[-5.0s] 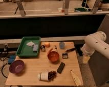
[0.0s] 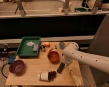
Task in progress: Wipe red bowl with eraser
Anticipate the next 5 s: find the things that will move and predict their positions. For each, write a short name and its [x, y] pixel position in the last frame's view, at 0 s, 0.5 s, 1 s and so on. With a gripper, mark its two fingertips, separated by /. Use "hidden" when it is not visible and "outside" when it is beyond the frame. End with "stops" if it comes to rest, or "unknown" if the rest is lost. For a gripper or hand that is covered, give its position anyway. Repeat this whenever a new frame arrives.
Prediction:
black eraser: [61, 68] [61, 68] [61, 68] [61, 68] [61, 68] [61, 67] [61, 66] [61, 66] [61, 65] [61, 64] [61, 63]
robot's right gripper: [69, 70]/[60, 61] [68, 71]/[59, 62] [68, 72]/[59, 63] [67, 72]/[58, 64] [67, 73]/[58, 64] [66, 72]/[57, 64] [65, 70]/[56, 63] [64, 70]/[58, 64] [62, 67]/[60, 66] [63, 65]/[62, 65] [63, 62]/[62, 62]

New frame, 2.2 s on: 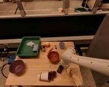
black eraser: [61, 68] [61, 67] [61, 66] [61, 65] [61, 64] [61, 63] [61, 62] [60, 61] [59, 60] [58, 59] [57, 58]
robot's right gripper: [67, 73]/[58, 64] [66, 71]/[57, 63] [65, 70]/[56, 63] [63, 68]/[59, 65] [62, 66]/[61, 66] [63, 65]/[62, 64] [63, 62]/[62, 61] [61, 59]/[61, 58] [60, 57]/[59, 57] [57, 57]/[56, 57] [55, 57]/[55, 57]

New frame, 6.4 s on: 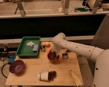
black eraser: [54, 55] [54, 55] [54, 56] [55, 56] [55, 55] [52, 55] [52, 57] [53, 58] [53, 57] [51, 56] [50, 56]
robot's right gripper: [55, 54]/[54, 54] [55, 54]/[54, 53] [54, 54]/[54, 54] [55, 54]/[55, 54] [55, 54]/[54, 54] [52, 53]/[51, 53] [51, 55]/[50, 55] [54, 56]/[54, 56] [53, 54]/[53, 54] [50, 54]/[50, 53] [50, 57]/[49, 56]

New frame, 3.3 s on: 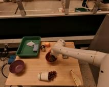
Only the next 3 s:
black eraser: [53, 58] [53, 57] [52, 55] [50, 56] [50, 57] [51, 57] [51, 58]
red bowl: [51, 58] [52, 58] [53, 58] [52, 58] [52, 59] [52, 59] [52, 60]
robot's right gripper: [53, 56]/[52, 56] [54, 55]/[54, 55] [52, 54]/[51, 53] [50, 55]/[49, 55] [52, 57]/[51, 57] [53, 56]/[53, 56] [50, 55]/[50, 54]

